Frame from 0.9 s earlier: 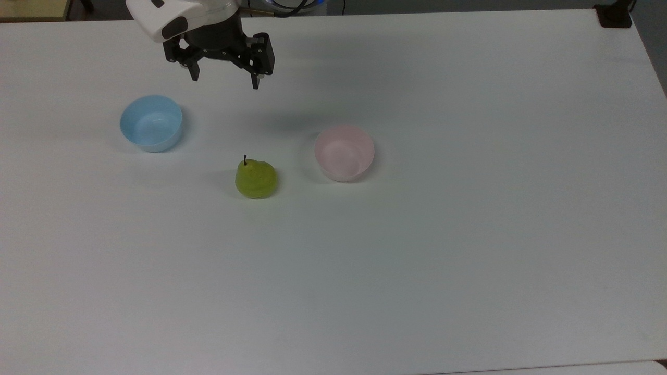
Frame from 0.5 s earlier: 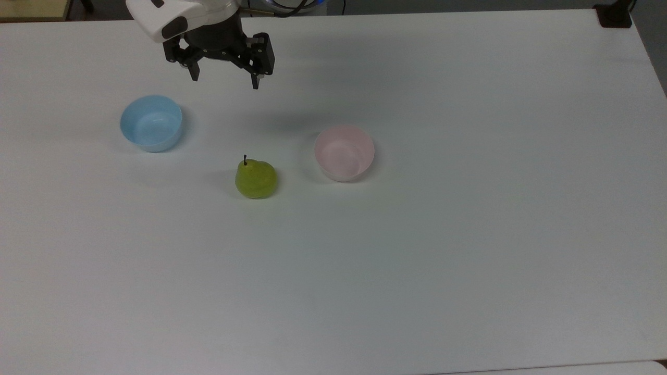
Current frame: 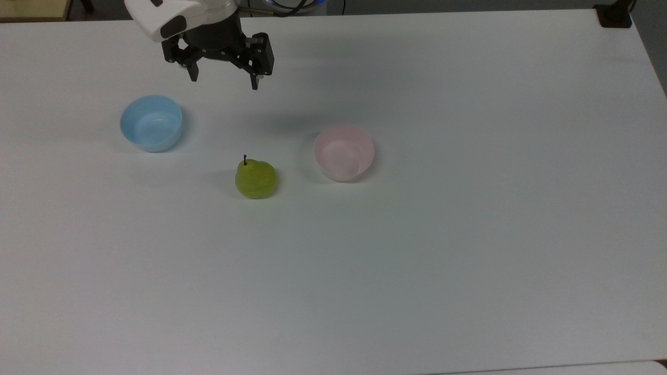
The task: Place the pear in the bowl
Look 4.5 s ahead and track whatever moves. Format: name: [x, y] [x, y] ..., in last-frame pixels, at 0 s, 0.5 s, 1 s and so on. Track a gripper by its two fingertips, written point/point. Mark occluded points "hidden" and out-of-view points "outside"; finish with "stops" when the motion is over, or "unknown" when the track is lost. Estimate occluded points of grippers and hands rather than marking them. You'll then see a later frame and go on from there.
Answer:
green pear: [256, 178] [256, 178] [256, 178] [258, 180] [254, 176] [294, 153] [331, 146] [345, 152] stops
gripper: [199, 80]/[253, 86] [217, 131]/[267, 135] [236, 168]/[282, 169] [242, 177]/[278, 177] [236, 176]/[270, 177] [267, 144]/[305, 143] [327, 138]/[362, 132] [332, 151]/[367, 145] [321, 145]/[368, 141] [239, 89]/[293, 93]

